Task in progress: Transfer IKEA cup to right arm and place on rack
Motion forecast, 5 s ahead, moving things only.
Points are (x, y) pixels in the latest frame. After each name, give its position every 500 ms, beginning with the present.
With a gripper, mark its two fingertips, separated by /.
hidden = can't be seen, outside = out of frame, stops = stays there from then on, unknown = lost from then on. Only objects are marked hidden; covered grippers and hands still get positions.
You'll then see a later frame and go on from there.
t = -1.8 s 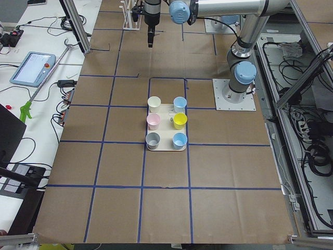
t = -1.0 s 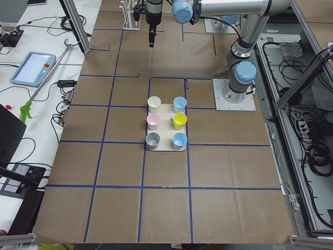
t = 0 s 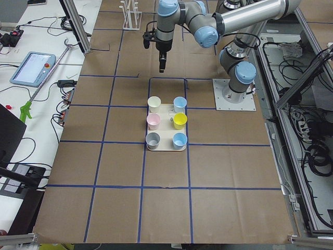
cream cup: (154, 104) (154, 104) (154, 104) (154, 104) (154, 104) (154, 105) (153, 105) (152, 104) (151, 99) (149, 83) (143, 68)
robot's left gripper: (161, 72)/(162, 61) (158, 83)/(158, 72) (152, 94)/(152, 82) (153, 100)/(153, 88) (155, 102)/(156, 90) (156, 103)/(156, 92) (156, 104)/(156, 93) (155, 102)/(155, 101) (150, 93)/(150, 93) (150, 76)/(150, 75) (144, 61)/(144, 61)
robot's right gripper: outside outside outside outside outside outside (162, 1)/outside (157, 9)/(159, 5) (152, 8)/(156, 10) (153, 10)/(157, 14) (152, 10)/(156, 16)

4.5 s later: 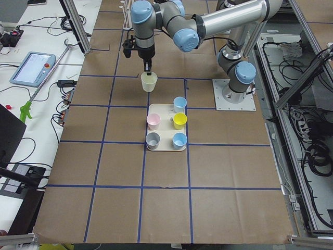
cream cup: (149, 82) (142, 67) (131, 49) (123, 33) (128, 33) (133, 32) (137, 31) (140, 29) (143, 27) (145, 25) (146, 25)
robot's left gripper: (150, 75)/(150, 74) (143, 60)/(143, 60) (129, 39)/(129, 38) (129, 27)/(129, 27) (138, 27)/(138, 27) (140, 30)/(140, 30) (143, 32)/(144, 31) (147, 28)/(147, 28) (151, 25)/(151, 25) stops
robot's right gripper: (153, 10)/(157, 14) (152, 10)/(156, 16) (151, 10)/(155, 16) (151, 10)/(155, 16) (148, 9)/(152, 17) (146, 10)/(152, 20) (143, 10)/(149, 20) (142, 13)/(148, 22) (141, 17)/(147, 26) (140, 17)/(146, 27) (140, 20)/(147, 30)

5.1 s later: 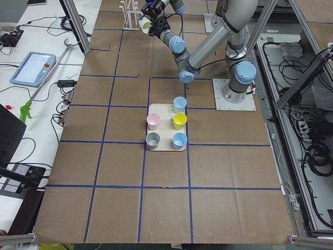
cream cup: (146, 25) (146, 25) (146, 26) (146, 25) (145, 23) (139, 17) (132, 9) (123, 1) (120, 0) (119, 1) (121, 4)
robot's left gripper: (152, 24)/(152, 24) (152, 24)/(152, 24) (152, 24)/(152, 24) (152, 22)/(152, 22) (148, 24)/(155, 20) (143, 29)/(154, 21) (136, 38)/(145, 28) (123, 46)/(129, 34) (123, 54)/(126, 42) (139, 51)/(141, 40) (157, 48)/(158, 38)
robot's right gripper: (140, 21)/(147, 30) (140, 21)/(147, 30) (141, 23)/(146, 31) (141, 24)/(146, 31) (141, 24)/(146, 31) (136, 18)/(141, 26) (126, 3)/(129, 8) outside outside outside (118, 4)/outside

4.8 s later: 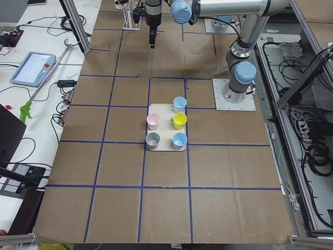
cream cup: (120, 3) (122, 6) (122, 10) stops
light blue cup: (180, 104) (180, 104) (180, 104) (180, 104) (180, 104) (180, 104) (180, 105) (179, 105) (177, 103) (172, 98) (153, 79)
robot's left gripper: (152, 48)/(154, 38) (160, 49)/(161, 39) (166, 67)/(167, 55) (176, 87)/(176, 74) (177, 94)/(177, 82) (178, 101)/(178, 89) (180, 104)/(180, 92) (182, 104)/(181, 97) (181, 100)/(181, 100) (175, 92)/(175, 92) (165, 78)/(165, 77)
robot's right gripper: (116, 3)/outside (118, 5)/outside (118, 4)/outside outside outside outside outside/(123, 3) outside/(124, 5) stops

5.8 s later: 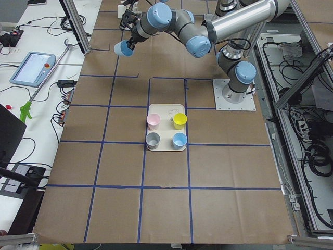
light blue cup: (123, 48) (120, 39) (122, 31) (128, 26) (132, 22) stops
robot's left gripper: (129, 44)/(129, 44) (125, 33)/(125, 33) (132, 29)/(132, 29) (139, 23)/(139, 22) (140, 21)/(140, 21) (141, 20)/(141, 20) stops
robot's right gripper: outside/(124, 5) outside/(131, 9) outside/(139, 10) (135, 0)/(142, 12) (135, 7)/(142, 18) (134, 9)/(140, 19) (133, 11)/(139, 21) (131, 13)/(137, 23) (130, 13)/(136, 23) stops

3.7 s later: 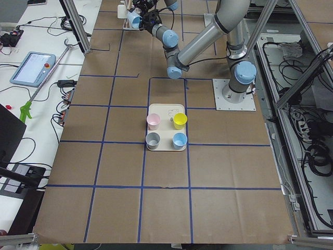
light blue cup: (134, 20) (134, 20) (134, 20) (134, 20) (134, 19) (131, 15) (126, 9) (123, 5) hidden hidden hidden
robot's left gripper: (141, 19)/(142, 19) (141, 19)/(142, 19) (141, 19)/(142, 18) (140, 19)/(141, 18) (136, 21)/(143, 17) (135, 22)/(147, 15) (138, 27)/(149, 18) (126, 34)/(135, 24) (115, 45)/(120, 33) (127, 53)/(129, 42) (152, 46)/(152, 34)
robot's right gripper: (131, 13)/(137, 23) (130, 14)/(136, 24) (130, 15)/(135, 23) (129, 16)/(134, 23) (129, 15)/(134, 23) (129, 15)/(134, 23) (126, 12)/(131, 20) outside/(121, 3) outside outside outside

